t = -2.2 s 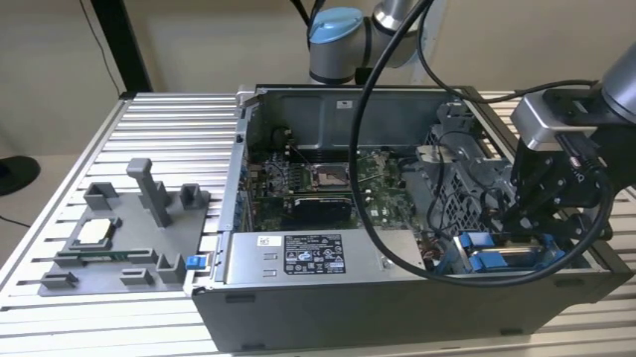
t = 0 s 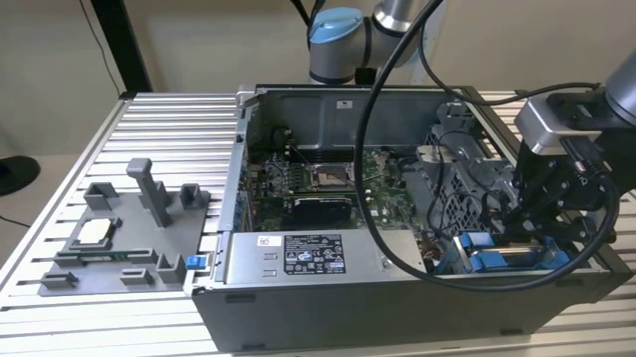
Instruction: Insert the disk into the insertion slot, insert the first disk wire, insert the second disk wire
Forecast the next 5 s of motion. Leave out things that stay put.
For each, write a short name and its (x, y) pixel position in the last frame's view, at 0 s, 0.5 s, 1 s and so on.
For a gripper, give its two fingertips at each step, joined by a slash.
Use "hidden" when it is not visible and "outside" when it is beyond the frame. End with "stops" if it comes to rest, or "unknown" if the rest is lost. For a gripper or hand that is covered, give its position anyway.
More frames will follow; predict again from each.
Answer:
gripper: (513, 225)/(513, 225) (513, 225)/(513, 225) (513, 226)/(513, 226) (512, 227)/(512, 227) (512, 227)/(512, 227) (511, 228)/(511, 228) (510, 229)/(510, 229) (507, 218)/(518, 239) (503, 191)/(537, 254) (511, 180)/(547, 243) (519, 167)/(557, 232)

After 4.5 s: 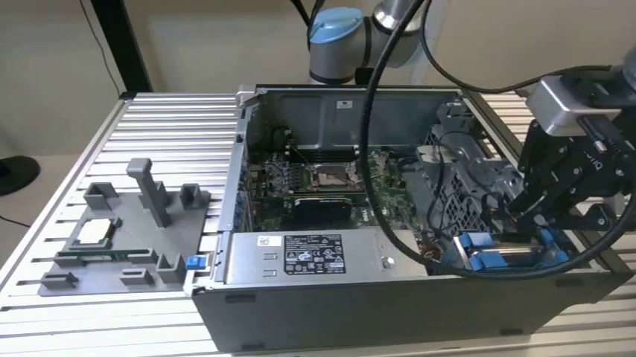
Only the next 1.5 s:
gripper: (511, 180)/(547, 243) (519, 167)/(557, 232) (521, 163)/(561, 227) (521, 163)/(561, 227)

